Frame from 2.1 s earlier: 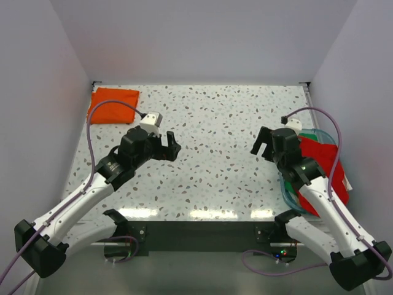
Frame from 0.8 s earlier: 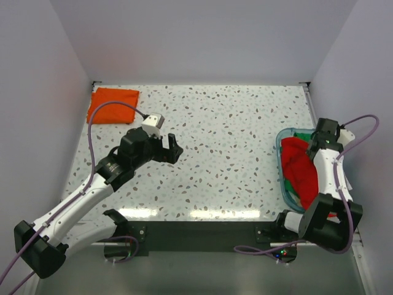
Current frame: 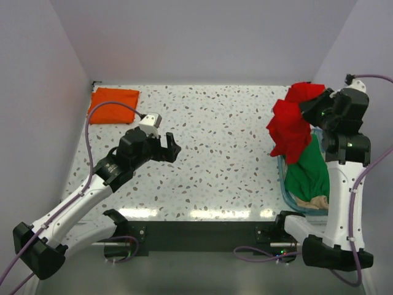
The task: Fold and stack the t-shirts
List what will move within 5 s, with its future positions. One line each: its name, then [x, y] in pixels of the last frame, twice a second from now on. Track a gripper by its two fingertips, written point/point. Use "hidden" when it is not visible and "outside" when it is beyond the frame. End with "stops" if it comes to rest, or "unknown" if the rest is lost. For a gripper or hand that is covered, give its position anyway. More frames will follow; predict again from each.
red t-shirt: [294, 120] [205, 136] [189, 162] [189, 161] [188, 158] [183, 142] [177, 126] [178, 114] [174, 110] [187, 131] [190, 135]
robot's left gripper: [160, 143]/[180, 148] [149, 146]/[169, 145] [157, 172]/[172, 169] [158, 176]/[171, 171] [161, 165]/[161, 165] [125, 129]/[125, 129] [90, 110]/[90, 110] [126, 75]/[126, 75] [52, 53]/[52, 53] [182, 155]/[182, 155] [189, 152]/[198, 150]
robot's right gripper: [302, 104]/[302, 105] [209, 118]/[222, 119] [215, 166]/[230, 166] [211, 174]/[220, 174] [216, 153]/[216, 153] [225, 100]/[225, 100] [249, 72]/[249, 72] [264, 55]/[264, 55] [208, 60]/[208, 60] [230, 78]/[239, 82] [217, 140]/[231, 143]

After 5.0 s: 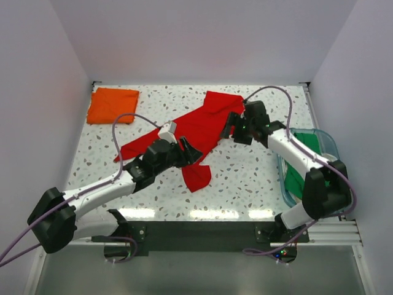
red t-shirt: [190, 135] [190, 135] [191, 135] [193, 134] [198, 135] [199, 135] [199, 135] [196, 132] [183, 119] [190, 118] [177, 122]
robot's left gripper: [192, 154]/[201, 153] [133, 151]/[143, 142] [121, 162]/[129, 152] [118, 164]/[125, 152] [121, 162]/[128, 150] [126, 171]/[134, 160] [129, 176]/[136, 169] [131, 159]/[131, 159] [93, 96]/[93, 96] [59, 63]/[59, 63] [107, 48]/[107, 48]
robot's right gripper: [220, 136]/[234, 140] [208, 170]/[219, 170] [207, 174]/[207, 174] [216, 156]/[216, 156] [242, 142]/[242, 142] [243, 144]/[243, 144] [242, 144]/[242, 144] [243, 145]/[243, 145] [267, 105]/[267, 105] [319, 67]/[319, 67] [267, 35]/[267, 35]

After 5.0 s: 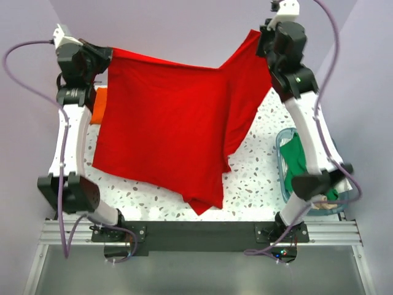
red t-shirt: [176, 123] [188, 67] [191, 98] [192, 119] [192, 120] [192, 121] [192, 121] stops
robot's left gripper: [110, 48]/[110, 48] [100, 3]/[100, 3] [120, 101]/[120, 101] [121, 138]/[121, 138] [122, 141]/[122, 141] [122, 138]/[122, 138] [122, 139]/[122, 139] [123, 141]/[123, 141] stops
robot's right gripper: [264, 34]/[264, 34] outside [255, 118]/[259, 118] [242, 161]/[256, 167] [241, 141]/[251, 145] [244, 147]/[246, 148] [242, 162]/[242, 162] [229, 181]/[235, 182] [232, 154]/[245, 155] [235, 160]/[238, 160] [226, 182]/[226, 182]

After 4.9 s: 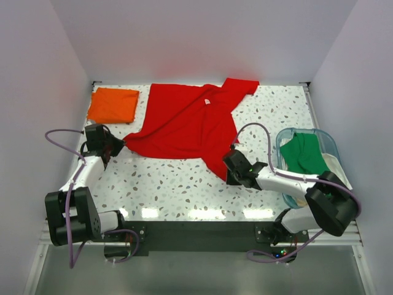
red t-shirt: [193, 124] [194, 128] [194, 128] [196, 129] [198, 129] [201, 130] [204, 131] [208, 133] [210, 133] stops
robot's left gripper: [125, 143]/[125, 143] [125, 143]/[125, 143] [125, 145]/[125, 145] [125, 145]/[125, 145] [124, 146]/[124, 146] [124, 156]/[124, 156] [125, 164]/[125, 164] [129, 148]/[129, 148] [138, 131]/[138, 130] [142, 123]/[143, 123] [138, 129]/[146, 120]
robot's right gripper: [228, 179]/[228, 179] [219, 166]/[230, 168] [236, 139]/[244, 142] [232, 141]/[239, 144] [237, 144]/[237, 144] [256, 154]/[256, 154] [261, 173]/[261, 173] [260, 166]/[260, 166] [263, 154]/[263, 154] [265, 151]/[265, 151] [256, 134]/[269, 141]

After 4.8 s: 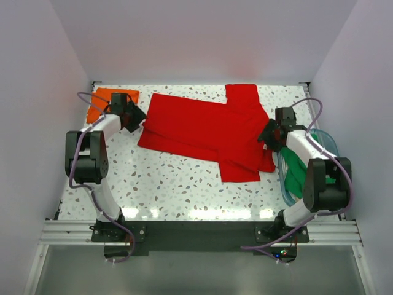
red t-shirt: [213, 132] [213, 132] [212, 133] [211, 133] [217, 137] [217, 137] [217, 137] [217, 137] [197, 146] stops
robot's left gripper: [139, 126]/[147, 118] [143, 138]/[148, 134] [138, 145]/[139, 145] [130, 161]/[130, 161] [143, 136]/[145, 134] [147, 140]/[152, 136] [141, 148]/[148, 143] [143, 146]/[143, 146] [118, 170]/[118, 170] [119, 171]/[119, 171] [122, 170]/[122, 170]
robot's right gripper: [259, 141]/[268, 147] [240, 130]/[254, 135] [235, 135]/[250, 138] [219, 140]/[234, 140] [245, 141]/[261, 146] [238, 136]/[254, 140] [236, 134]/[253, 139] [234, 132]/[251, 136] [225, 137]/[242, 140] [234, 154]/[252, 158] [245, 169]/[249, 170]

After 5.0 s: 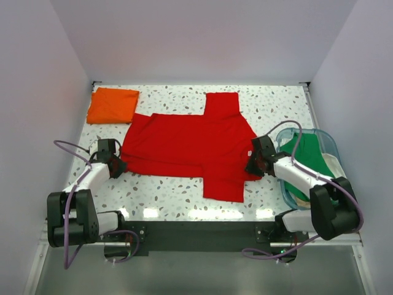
robot's left gripper: [122, 170]/[123, 170] [123, 171]/[123, 171] [114, 174]/[121, 167] [111, 169]/[119, 161] [118, 175]/[125, 169] [114, 173]/[122, 166] [116, 151]/[129, 141] [122, 142]/[134, 133] [119, 148]/[129, 139] [121, 151]/[128, 145] [126, 150]/[127, 149]
robot's right gripper: [246, 169]/[249, 171] [259, 175]/[262, 177] [251, 175]/[259, 179] [244, 190]/[253, 193] [242, 195]/[251, 198] [237, 196]/[245, 198] [239, 197]/[239, 197] [223, 150]/[223, 150] [227, 135]/[227, 135] [228, 129]/[228, 129] [230, 125]/[230, 125]

